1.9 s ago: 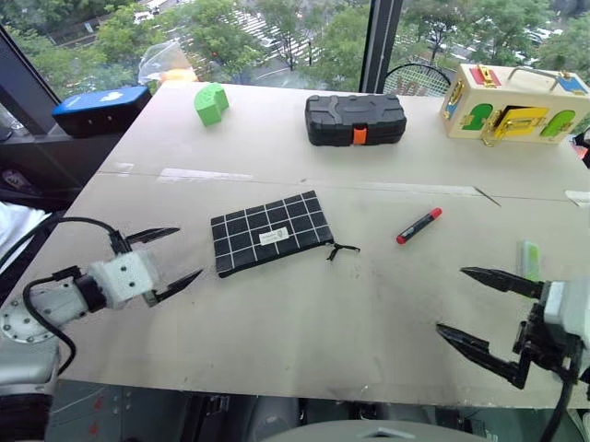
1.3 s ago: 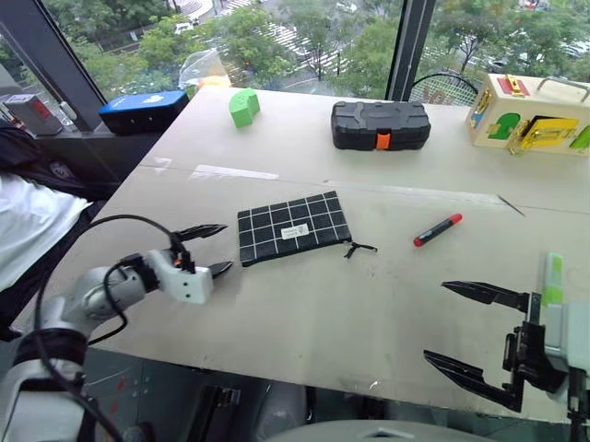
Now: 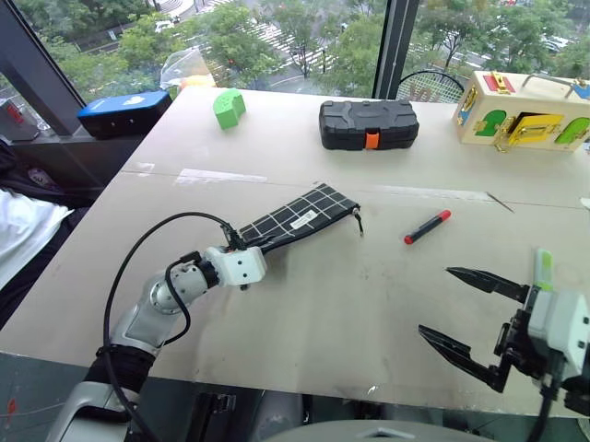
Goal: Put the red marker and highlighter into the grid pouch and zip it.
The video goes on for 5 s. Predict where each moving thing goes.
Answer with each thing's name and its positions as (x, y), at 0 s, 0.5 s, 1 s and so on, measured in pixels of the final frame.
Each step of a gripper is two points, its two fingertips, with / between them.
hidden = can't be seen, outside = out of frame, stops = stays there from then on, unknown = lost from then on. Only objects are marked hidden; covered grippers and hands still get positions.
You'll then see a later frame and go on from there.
black grid pouch: (297, 219) (315, 212) (335, 202) (344, 199) (348, 213) (358, 217) (361, 227) (364, 235) (361, 242) (369, 245) (377, 248)
red-capped marker: (428, 227) (425, 226) (422, 224) (421, 224) (421, 224) (421, 224) hidden (430, 230) (425, 226) (432, 232) (440, 239)
left gripper: (275, 236)/(274, 240) (287, 226)/(287, 231) (301, 213)/(301, 219) (307, 209)/(307, 215) (311, 210)/(312, 215) (321, 225)/(321, 230) (332, 227)/(332, 231) (330, 238)/(330, 242) (332, 249)/(332, 253) (337, 253)/(337, 257) (341, 257)/(341, 262)
right gripper: (446, 269)/(418, 327) (430, 233)/(402, 268) (410, 206)/(389, 223) (398, 199)/(393, 203) (383, 230)/(381, 234) (398, 235)/(395, 239) (368, 242)/(364, 247) (360, 239)/(358, 244) (368, 251)/(365, 256) (364, 263)/(361, 268) (359, 273)/(357, 278)

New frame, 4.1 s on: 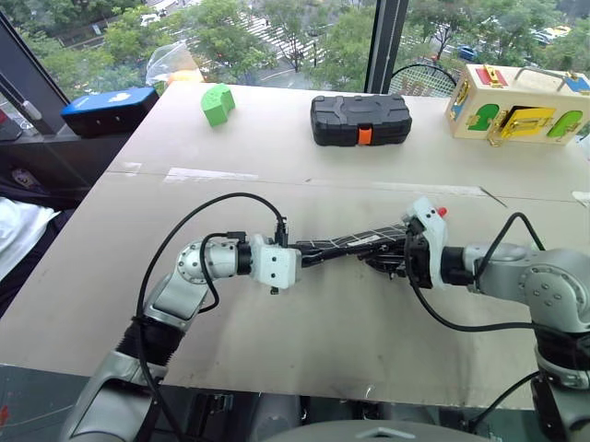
black grid pouch: (363, 243) (371, 246) (378, 248) (381, 247) (379, 251) (379, 247) (380, 241) (382, 231) (384, 231) (387, 225) (390, 220)
red-capped marker: (425, 226) (433, 233) (442, 241) (440, 239) (438, 238) (438, 238) (438, 238) (436, 237) (431, 237) hidden hidden
left gripper: (333, 250)/(333, 254) (337, 254)/(337, 258) (342, 258)/(342, 263) (342, 249)/(342, 254) (342, 244)/(342, 249) (341, 238)/(342, 242) (342, 232)/(343, 237) (344, 229)/(345, 233) (347, 230)/(348, 235) (348, 224)/(349, 229) (349, 219)/(350, 224)
right gripper: (367, 255)/(364, 260) (363, 265)/(360, 270) (359, 275)/(356, 280) (359, 278)/(356, 283) (360, 277)/(357, 282) (355, 268)/(353, 273) (352, 257)/(349, 261) (350, 239)/(347, 243) (345, 236)/(342, 239) (358, 239)/(348, 250) (371, 239)/(356, 254)

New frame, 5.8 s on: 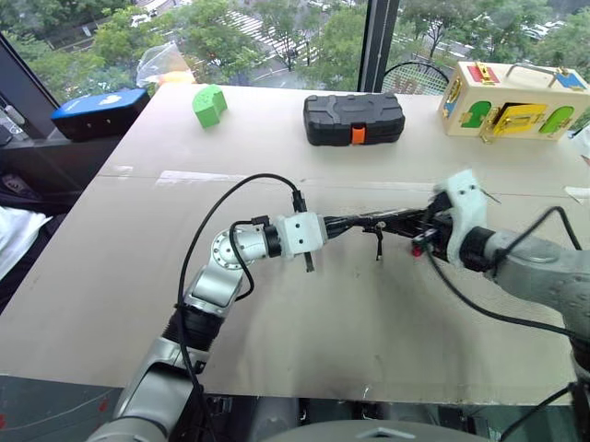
black grid pouch: (389, 222) (381, 214) (382, 208) (380, 209) (364, 202) (358, 203) (358, 203) (373, 217) (386, 227) (389, 224) (394, 222)
red-capped marker: (433, 238) (435, 239) (436, 239) (438, 239) (436, 239) hidden (485, 239) hidden hidden hidden (399, 220)
left gripper: (354, 220)/(355, 225) (350, 218)/(351, 222) (350, 213)/(351, 218) (344, 209)/(345, 213) (327, 202)/(328, 206) (323, 203)/(324, 206) (323, 203)/(324, 207) (340, 214)/(341, 218) (351, 220)/(352, 224) (351, 215)/(352, 219) (351, 211)/(352, 215)
right gripper: (391, 221)/(383, 227) (365, 213)/(358, 234) (357, 205)/(347, 235) (423, 200)/(398, 238) (459, 221)/(429, 226) (436, 239)/(415, 241) (488, 236)/(481, 240) (436, 230)/(432, 235) (414, 229)/(408, 237) (487, 257)/(468, 260) (537, 279)/(517, 280)

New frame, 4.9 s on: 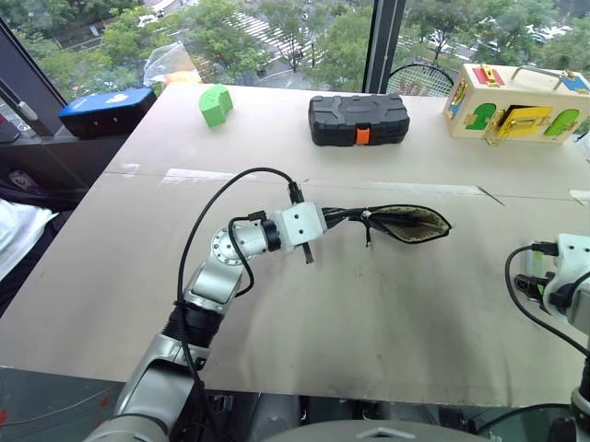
black grid pouch: (392, 222) (388, 221) (389, 230) (396, 236) (396, 229) (395, 220) (395, 213) (393, 217) (392, 222) (394, 223) (399, 219)
green highlighter: (535, 270) (468, 262) (431, 253) (415, 242) (412, 233) (411, 227) hidden hidden hidden hidden hidden
left gripper: (350, 211)/(351, 215) (348, 212)/(348, 215) (349, 218)/(350, 222) (358, 230)/(359, 235) (356, 220)/(357, 224) (353, 210)/(354, 214) (353, 211)/(354, 215) (351, 215)/(352, 219) (351, 216)/(352, 221) (352, 216)/(353, 221) (359, 213)/(360, 218)
right gripper: (546, 279)/(515, 279) (486, 271)/(474, 287) (454, 259)/(444, 277) (433, 239)/(429, 253) (411, 241)/(397, 262) (388, 235)/(365, 257) (367, 218)/(351, 228) (358, 220)/(351, 225) (358, 222)/(355, 227) (393, 223)/(390, 228) (445, 225)/(443, 230)

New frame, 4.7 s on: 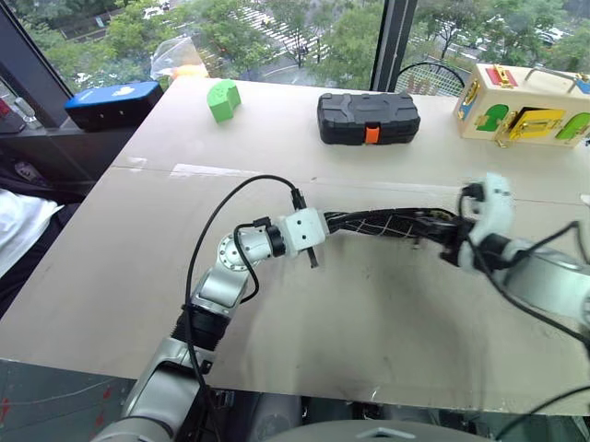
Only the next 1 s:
black grid pouch: (395, 223) (402, 216) (369, 235)
left gripper: (352, 216)/(353, 221) (363, 211)/(364, 215) (272, 245)/(286, 279)
right gripper: (414, 223)/(411, 228) (466, 227)/(464, 231) (540, 296)/(500, 331)

